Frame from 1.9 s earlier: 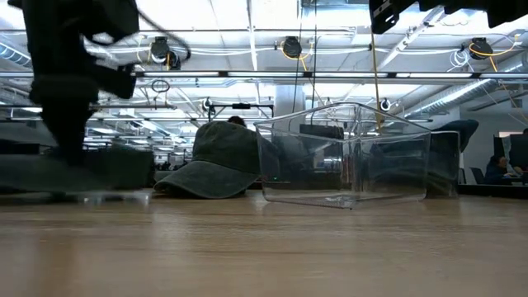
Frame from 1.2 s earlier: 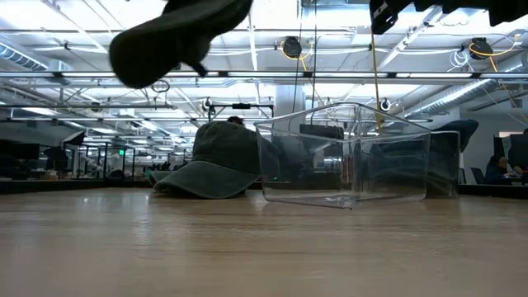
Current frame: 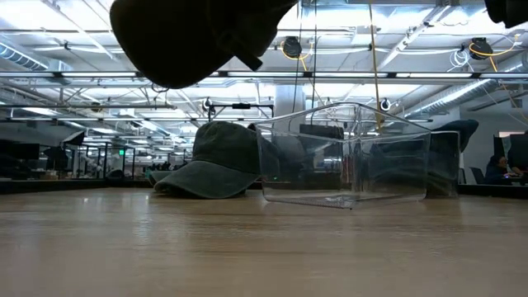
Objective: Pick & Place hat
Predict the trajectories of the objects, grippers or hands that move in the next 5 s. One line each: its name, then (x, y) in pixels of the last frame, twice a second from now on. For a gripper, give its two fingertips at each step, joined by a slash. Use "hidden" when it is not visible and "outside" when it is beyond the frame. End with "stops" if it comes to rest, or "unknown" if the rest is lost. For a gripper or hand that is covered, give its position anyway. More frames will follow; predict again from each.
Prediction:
dark green baseball cap: (202, 26) (213, 20) (218, 23) (217, 28) (220, 28) (228, 27) (244, 18) (252, 6) (257, 12) (293, 24) (348, 21)
robot's left gripper: outside (212, 14)/(212, 14) (218, 26)/(218, 26) (214, 35)/(214, 35) (217, 32)/(217, 32) (221, 39)/(221, 40) (238, 27)/(238, 27) outside outside outside outside
robot's right gripper: outside outside outside/(285, 19) outside outside/(270, 22) (266, 6)/(266, 10) outside outside outside outside outside

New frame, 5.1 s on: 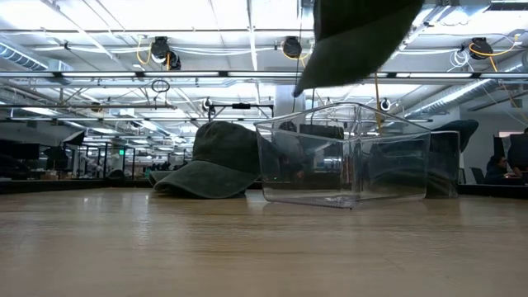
dark green baseball cap: (363, 20) (370, 25) (361, 62) (348, 107) (349, 124) (350, 142) (354, 148) (360, 148) (367, 147) (367, 148) (363, 146)
robot's right gripper: outside outside outside (346, 27)/(345, 28) (336, 90)/(336, 90) (355, 117)/(355, 117) (371, 115)/(371, 115) (383, 118)/(383, 119) (386, 122)/(386, 122) (389, 133)/(388, 133) (377, 115)/(375, 120)

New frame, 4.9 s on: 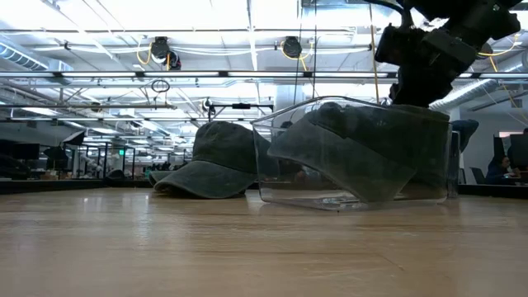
dark green baseball cap: (365, 148) (359, 141) (360, 145) (362, 150) (363, 154) (363, 154) (363, 155) (362, 157) (362, 160) (360, 161) (357, 162)
robot's right gripper: (382, 125)/(380, 127) (371, 83)/(367, 94) (376, 60)/(371, 76) (388, 7)/(374, 30) (349, 21)/(343, 32) (329, 85)/(329, 85) (361, 152)/(361, 152) (370, 170)/(370, 170) (357, 114)/(357, 114) (339, 141)/(339, 141) (349, 167)/(349, 167)

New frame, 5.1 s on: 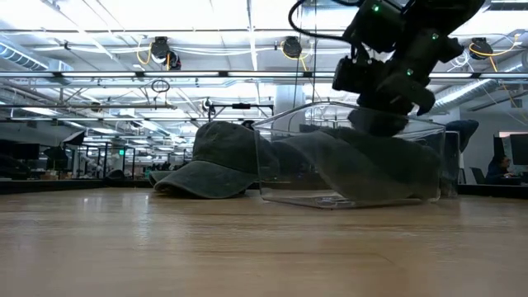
robot's right gripper: (349, 160)/(349, 160) (345, 137)/(345, 137) (340, 101)/(340, 101) (335, 84)/(335, 84) (336, 85)/(336, 85) (334, 82)/(334, 82) (330, 77)/(330, 77) stops

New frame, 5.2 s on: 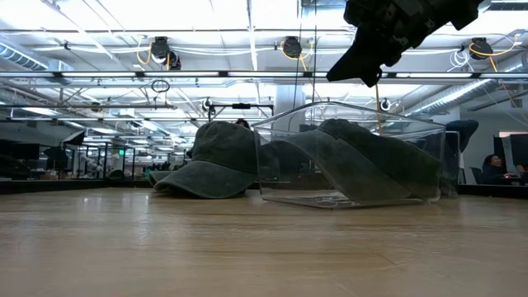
dark green baseball cap: (356, 159) (356, 159) (340, 167) (348, 167) (346, 165) (338, 165) (334, 167) (354, 168) (369, 167) (376, 165) (371, 161)
clear plastic bin: (348, 156) (348, 156) (335, 158) (342, 157) (341, 157) (333, 157) (328, 157) (346, 157) (363, 157) (373, 158) (367, 157)
robot's right gripper: (330, 77)/(330, 77) (330, 100)/(330, 100) (329, 157)/(329, 157) (334, 165)/(334, 165) (338, 116)/(338, 116) (333, 153)/(333, 153) (355, 174)/(355, 174) (395, 203)/(395, 203) (389, 189)/(389, 189) (368, 146)/(368, 146) (358, 127)/(358, 127)

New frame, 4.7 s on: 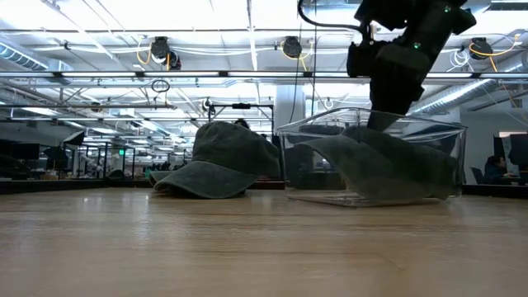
dark green baseball cap: (375, 163) (369, 160) (367, 161) (367, 161) (356, 161) stops
clear plastic bin: (371, 158) (365, 157) (363, 158) (363, 158) (349, 158) stops
robot's left gripper: outside outside outside outside outside outside outside outside (183, 71)/(207, 63) (200, 130)/(229, 135) (205, 147)/(232, 153)
robot's right gripper: (366, 138)/(366, 138) (352, 123)/(352, 123) (367, 91)/(367, 91) (450, 132)/(450, 132) (430, 151)/(430, 151) (413, 109)/(413, 109) outside outside outside outside outside

